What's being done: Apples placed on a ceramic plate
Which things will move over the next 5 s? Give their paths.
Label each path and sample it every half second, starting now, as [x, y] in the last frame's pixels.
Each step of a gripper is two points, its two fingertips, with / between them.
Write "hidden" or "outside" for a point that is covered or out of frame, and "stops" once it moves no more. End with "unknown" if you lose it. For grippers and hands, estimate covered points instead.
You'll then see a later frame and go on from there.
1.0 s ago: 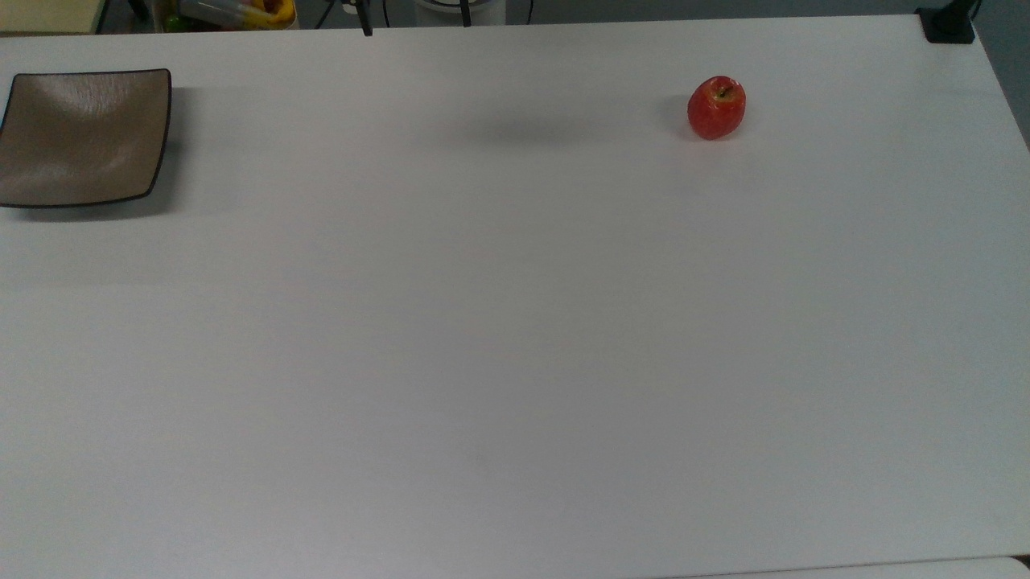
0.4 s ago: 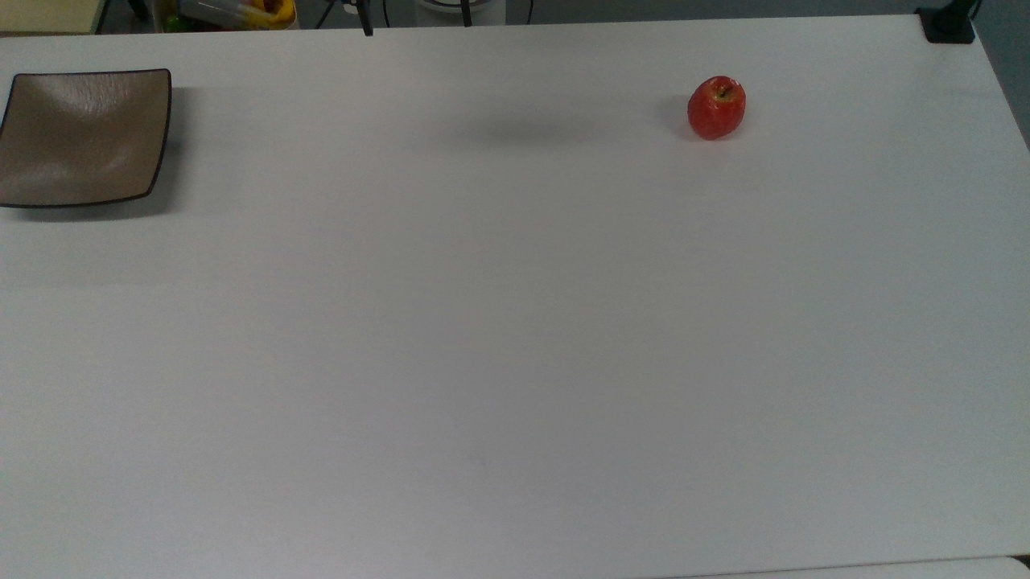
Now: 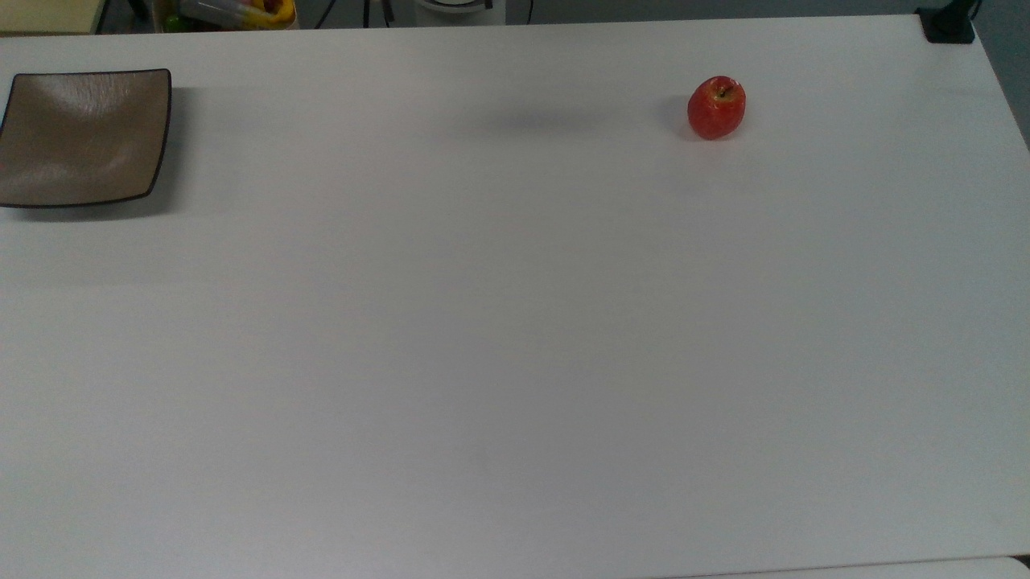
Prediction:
red apple: [716, 108] [716, 108] [716, 108] [716, 108] [716, 108] [716, 108] [716, 110] [714, 106] [712, 89] [664, 42] [512, 7]
black two-finger gripper: [391, 21]/[489, 8] outside [652, 21]/[716, 0] [678, 47]/[737, 17] [681, 80]/[737, 49] [680, 99]/[732, 69] [688, 113]/[735, 81] [690, 114]/[734, 82] [686, 96]/[734, 65] [630, 52]/[690, 21] [474, 18]/[544, 0]

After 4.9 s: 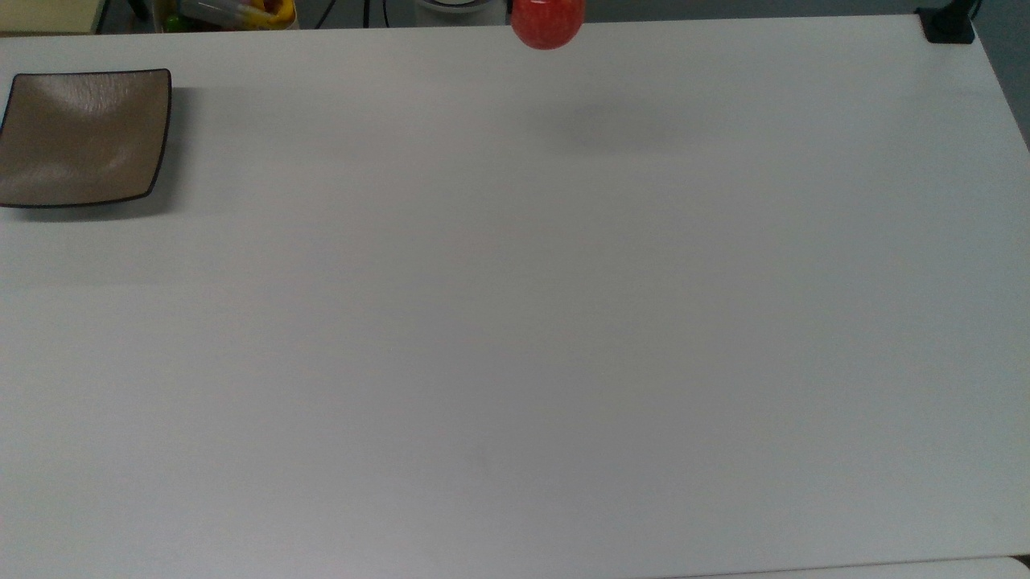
red apple: [547, 8] [368, 5] [154, 41] [106, 87] [87, 114] [79, 130] stops
black two-finger gripper: [510, 21]/[579, 0] [328, 7]/[403, 0] [111, 35]/[194, 32] [67, 84]/[141, 79] [52, 113]/[121, 107] [42, 128]/[111, 122] [32, 126]/[111, 118] outside outside outside [395, 17]/[493, 20]

